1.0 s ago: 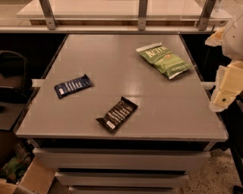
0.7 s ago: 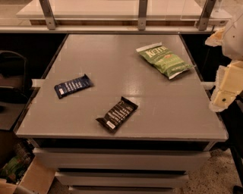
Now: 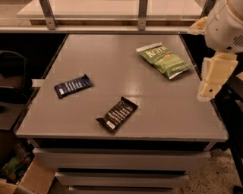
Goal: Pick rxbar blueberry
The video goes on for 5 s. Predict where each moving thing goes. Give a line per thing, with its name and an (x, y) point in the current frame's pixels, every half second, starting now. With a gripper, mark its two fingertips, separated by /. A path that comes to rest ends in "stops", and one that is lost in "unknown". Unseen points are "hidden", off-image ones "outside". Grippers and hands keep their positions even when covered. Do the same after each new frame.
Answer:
robot gripper: (202, 99)/(189, 31) (179, 89)/(155, 22) (154, 83)/(120, 16) (150, 82)/(115, 17) (137, 82)/(101, 26) (122, 83)/(85, 36) (105, 86)/(69, 44) (96, 92)/(65, 52) (88, 98)/(62, 61) (83, 101)/(61, 67) (80, 103)/(62, 73)

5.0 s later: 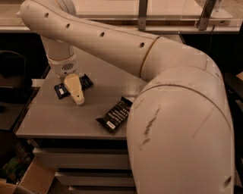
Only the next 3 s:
blue RXBAR snack bar: (74, 86) (74, 86) (77, 89) (76, 84) (76, 74) (76, 65) (75, 60)
robot gripper: (80, 103)/(62, 73) (79, 100)/(66, 77) (77, 96)/(71, 83) (76, 90)/(70, 78) (77, 80)/(71, 68) (76, 72)/(71, 60) (76, 67)/(70, 55)

